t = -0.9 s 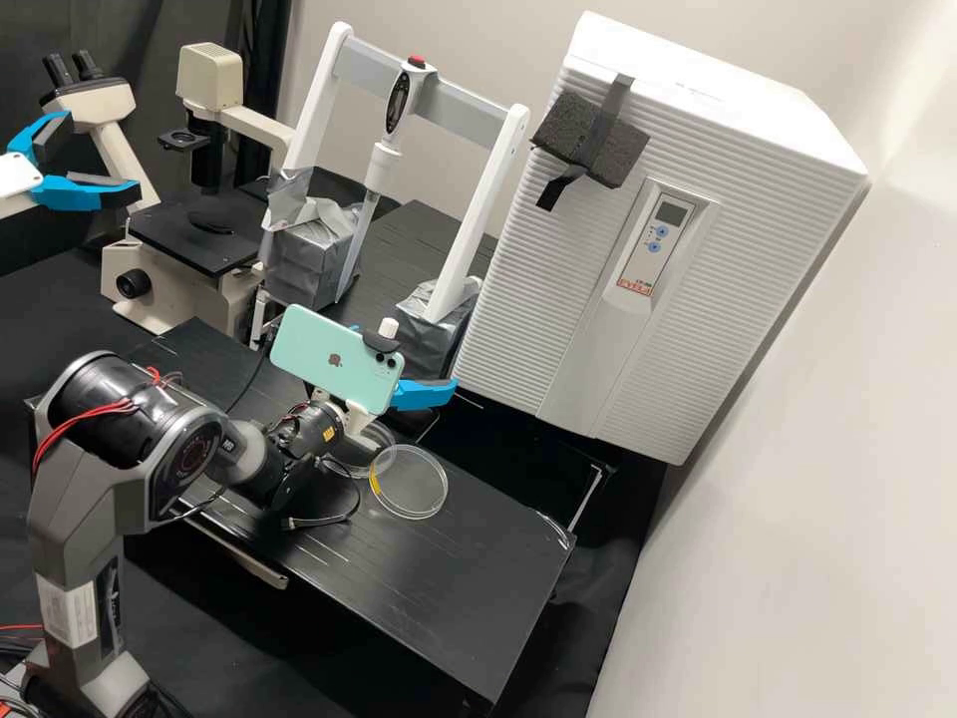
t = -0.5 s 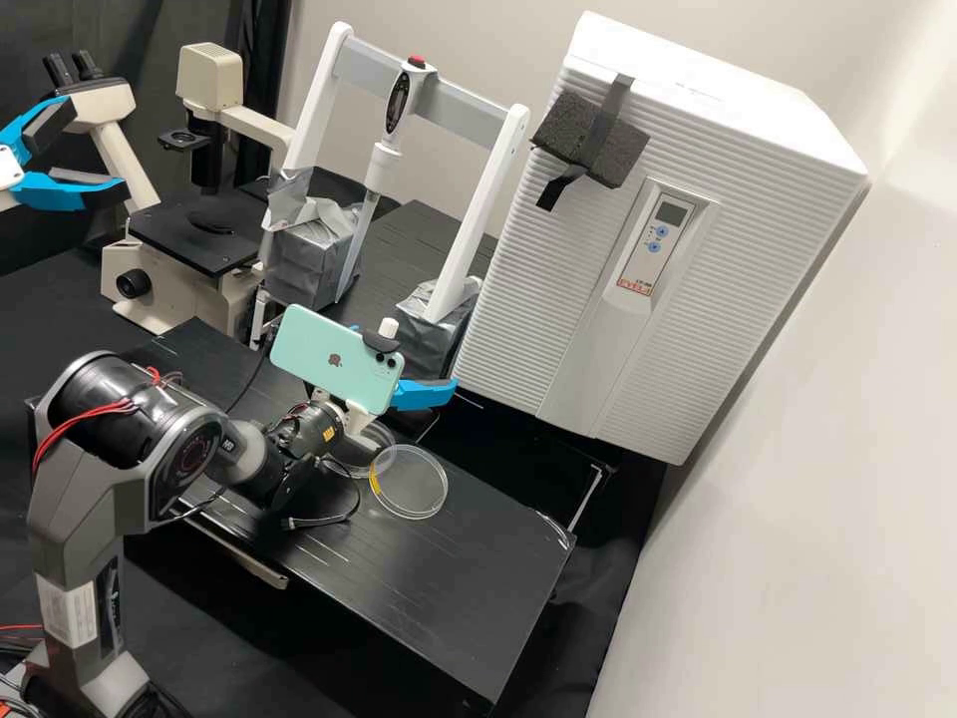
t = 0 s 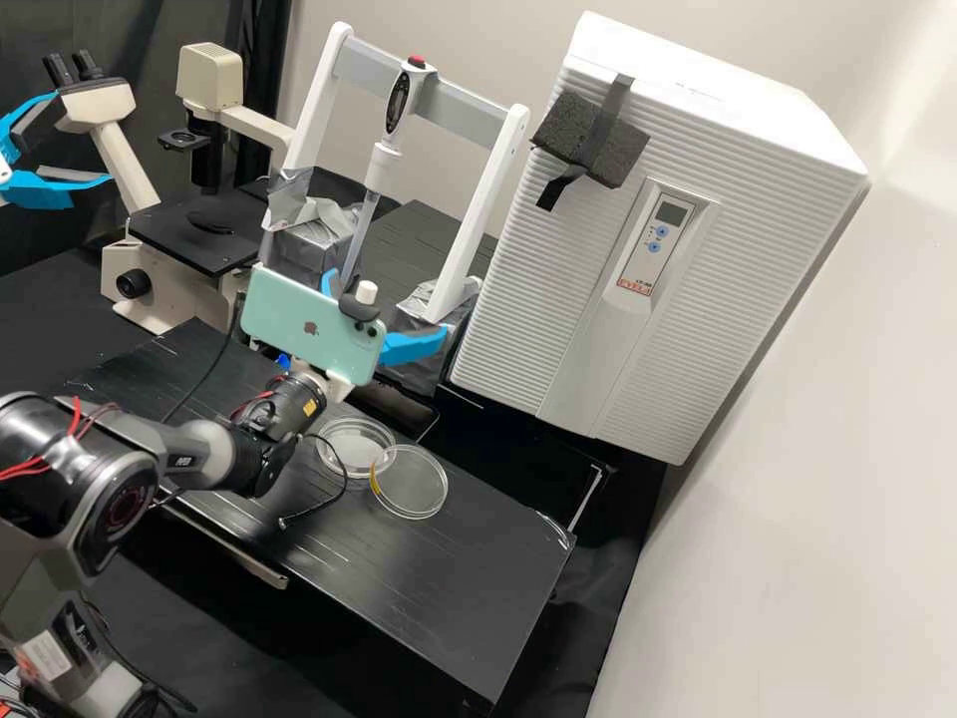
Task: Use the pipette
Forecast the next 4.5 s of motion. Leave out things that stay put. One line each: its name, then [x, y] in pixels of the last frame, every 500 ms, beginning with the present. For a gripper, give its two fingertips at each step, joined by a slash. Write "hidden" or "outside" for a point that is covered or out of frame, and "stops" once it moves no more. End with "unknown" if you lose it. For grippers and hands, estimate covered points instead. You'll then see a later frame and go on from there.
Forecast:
robot's left gripper: [87, 186]/[45, 108] [83, 190]/[42, 113] [92, 197]/[48, 122] [97, 200]/[51, 126] [97, 193]/[51, 118] [96, 191]/[52, 120] [96, 191]/[52, 120] [96, 191]/[52, 120] [96, 199]/[52, 128] [96, 199]/[52, 128]
robot's right gripper: [444, 342]/[338, 284] [436, 237]/[322, 186] [444, 190]/[332, 143] [410, 168]/[382, 156] [410, 167]/[383, 155] [410, 168]/[383, 157] [411, 166]/[383, 156] [406, 165]/[378, 155] [398, 159]/[370, 148] [413, 130]/[384, 115]

